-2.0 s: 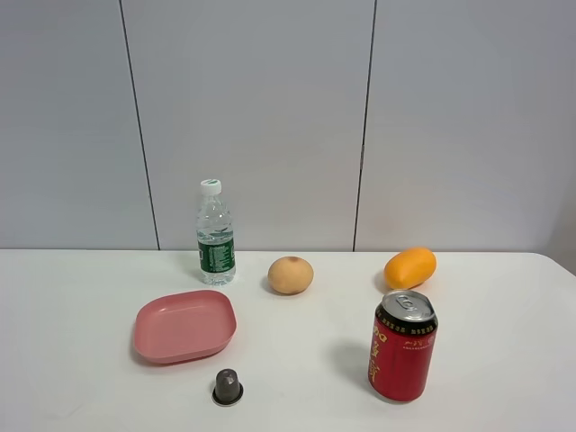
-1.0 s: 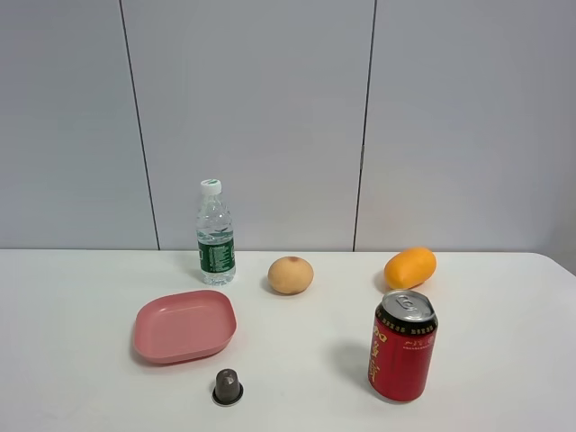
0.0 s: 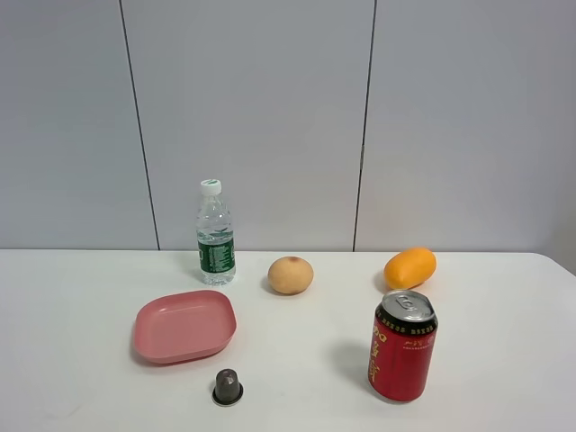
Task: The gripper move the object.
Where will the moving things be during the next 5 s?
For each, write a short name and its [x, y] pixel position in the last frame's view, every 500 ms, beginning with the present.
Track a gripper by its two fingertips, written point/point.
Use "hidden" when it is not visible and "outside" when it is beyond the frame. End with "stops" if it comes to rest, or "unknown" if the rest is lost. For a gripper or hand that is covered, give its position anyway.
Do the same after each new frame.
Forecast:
orange mango: [410, 268] [410, 268] [410, 268] [410, 268] [410, 268] [410, 268] [411, 268] [412, 258] [385, 172] [192, 175] [167, 234]
black robot gripper: outside outside [502, 140]/[574, 158] [421, 204]/[489, 227] [374, 246]/[438, 274] [379, 257]/[438, 286] [378, 267]/[434, 294] [388, 262]/[431, 275] [360, 188]/[406, 178] [188, 220]/[213, 197] [172, 289]/[184, 263]

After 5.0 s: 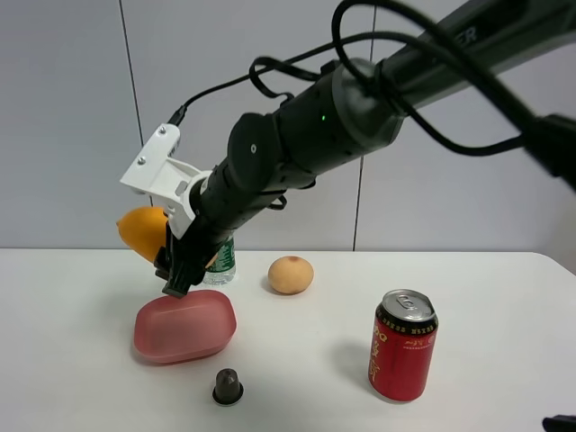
orange mango: [166, 239] [177, 275] [181, 289] [185, 303] stops
black robot gripper: [171, 294]/[183, 268] [186, 332]/[195, 304] [188, 340]/[197, 311] [190, 348]/[200, 319] [155, 155]/[187, 137] outside outside outside outside outside outside

